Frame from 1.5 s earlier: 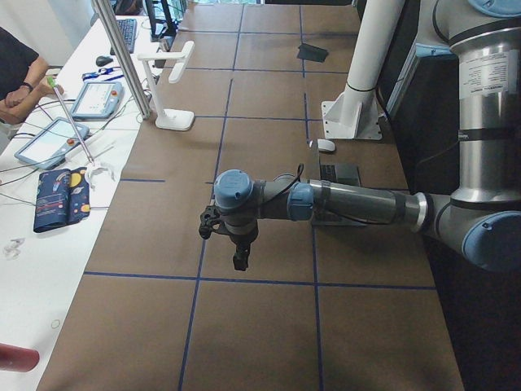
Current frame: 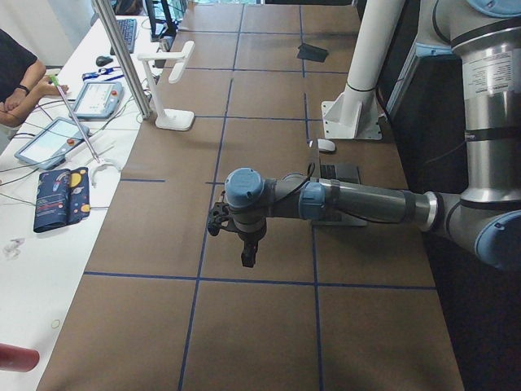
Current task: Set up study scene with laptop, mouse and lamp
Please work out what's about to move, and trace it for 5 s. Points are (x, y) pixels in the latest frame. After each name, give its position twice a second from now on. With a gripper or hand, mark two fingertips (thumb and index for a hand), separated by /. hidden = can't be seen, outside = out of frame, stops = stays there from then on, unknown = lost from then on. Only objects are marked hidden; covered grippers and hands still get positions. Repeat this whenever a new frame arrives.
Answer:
hand on the left: (6, 101)/(6, 111) (5, 101)/(5, 111) (5, 101)/(5, 111) (4, 101)/(4, 111) (6, 99)/(7, 109) (8, 98)/(8, 108) (12, 96)/(13, 105) (27, 87)/(30, 95) (43, 78)/(47, 85) (50, 73)/(55, 80) (50, 73)/(55, 80)
robot's left gripper: (252, 261)/(258, 234) (255, 239)/(263, 212) (269, 201)/(271, 177) (288, 181)/(278, 161) (312, 163)/(297, 148) (330, 157)/(309, 147) (329, 152)/(305, 146) (327, 155)/(303, 149) (329, 158)/(306, 153) (323, 163)/(304, 160) (314, 165)/(310, 164)

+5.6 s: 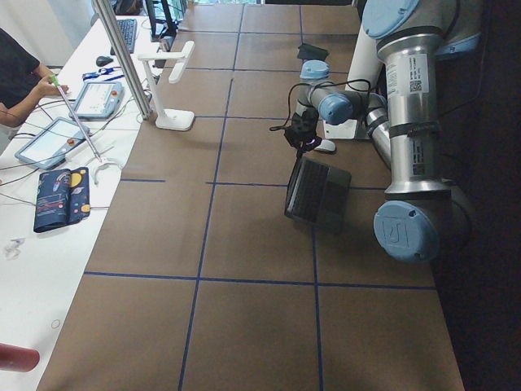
grey open laptop: (317, 194) (283, 177) (250, 161) (243, 148) (238, 135) (233, 123) (231, 122) stops
robot's left gripper: (298, 157)/(297, 156) (258, 147)/(257, 147) (235, 125)/(234, 125) (224, 98)/(223, 98) (223, 87)/(222, 87) (219, 92)/(217, 91) (215, 95)/(214, 95) (214, 94)/(208, 93) (219, 88)/(200, 82) (230, 84)/(210, 77) (241, 82)/(221, 74)
robot's right gripper: (271, 1)/outside (272, 1)/outside (272, 2)/outside (272, 3)/outside (273, 3)/outside (273, 4)/outside (273, 4)/outside (273, 4)/outside (272, 4)/outside (271, 9)/(271, 4) (274, 25)/(276, 20)

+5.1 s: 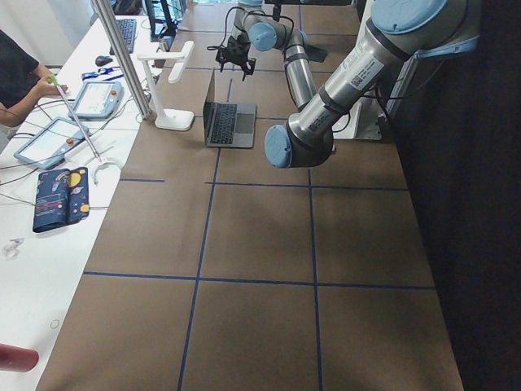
black mouse pad: (313, 53) hidden hidden hidden hidden hidden hidden hidden hidden (291, 66) (274, 71)
robot's left gripper: (243, 81)/(223, 73) (258, 81)/(240, 70) (266, 85)/(248, 73) (267, 86)/(250, 74) (267, 85)/(250, 73) (268, 85)/(251, 73) (268, 86)/(251, 74) (277, 95)/(263, 82) (301, 112)/(293, 98) (311, 124)/(308, 111) (312, 126)/(312, 113)
robot's right gripper: (277, 27)/(279, 22) (284, 34)/(288, 29) (294, 42)/(298, 36) (300, 42)/(304, 37) (302, 44)/(306, 40) (304, 47)/(308, 44) (306, 47)/(306, 47) (305, 47)/(305, 47) (299, 48)/(299, 48) (286, 56)/(286, 56) (264, 62)/(265, 62)

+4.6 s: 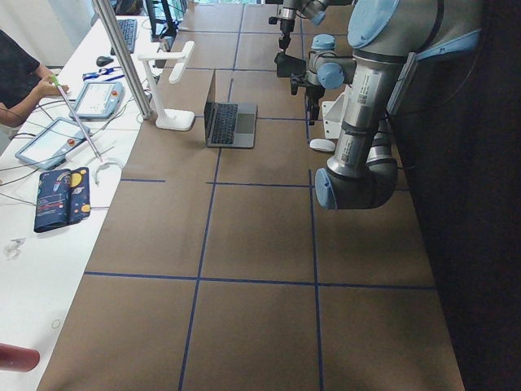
black mouse pad: (291, 66) (271, 72) (255, 77) (245, 80) (242, 82) stops
robot's left gripper: (311, 125)/(309, 112) (312, 126)/(313, 113) (312, 126)/(313, 113) (312, 127)/(313, 114) (310, 130)/(314, 118) (307, 137)/(314, 127) (310, 146)/(317, 134) (312, 150)/(317, 136) (314, 150)/(318, 136) (316, 151)/(320, 137) (318, 152)/(322, 139)
robot's right gripper: (282, 57)/(282, 57) (261, 63)/(261, 63) (244, 68)/(244, 68) (234, 72)/(234, 72) (230, 71)/(234, 69) (225, 53)/(233, 51) (226, 49)/(234, 47) stops

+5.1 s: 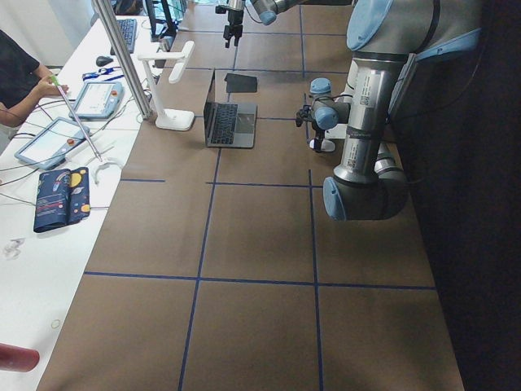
white computer mouse: (322, 145) (322, 145) (317, 137) (312, 130) (306, 122) (291, 110) (274, 98) (258, 86) (254, 83) (251, 80) (249, 78)
robot's left gripper: (319, 152)/(322, 139) (320, 152)/(323, 141) (321, 151)/(323, 141) (319, 144)/(322, 135) (305, 129)/(307, 119) (288, 113)/(291, 104) (271, 98)/(273, 90) (256, 91)/(258, 83) (248, 89)/(250, 81) (248, 84)/(250, 76) (248, 84)/(250, 75)
robot's right gripper: (228, 49)/(236, 47) (228, 48)/(236, 47) (229, 47)/(237, 46) (230, 46)/(238, 44) (231, 43)/(239, 41) (236, 39)/(244, 37) (241, 35)/(248, 32) stops

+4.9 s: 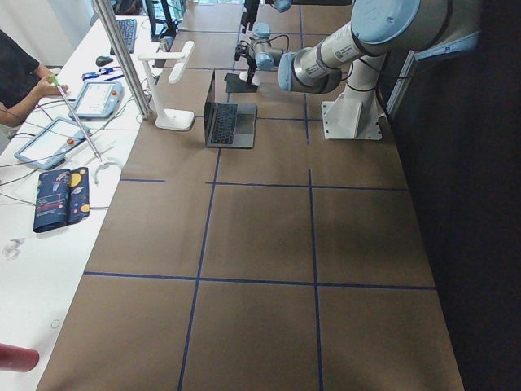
robot's left gripper: (249, 84)/(250, 76) (246, 83)/(248, 74) (244, 83)/(246, 75) (244, 84)/(246, 73) (246, 77)/(248, 63) (252, 65)/(254, 51) (255, 64)/(257, 50) (252, 76)/(255, 61) (243, 100)/(248, 85) (231, 131)/(240, 116) (221, 169)/(232, 153)
robot's right gripper: (244, 34)/(251, 31) (244, 34)/(250, 31) (244, 34)/(250, 31) (244, 34)/(250, 31) (244, 34)/(250, 31) (244, 31)/(250, 28) (245, 22)/(251, 20) (251, 16)/(255, 14) (256, 14)/(258, 10) (265, 7)/(264, 2) (276, 5)/outside

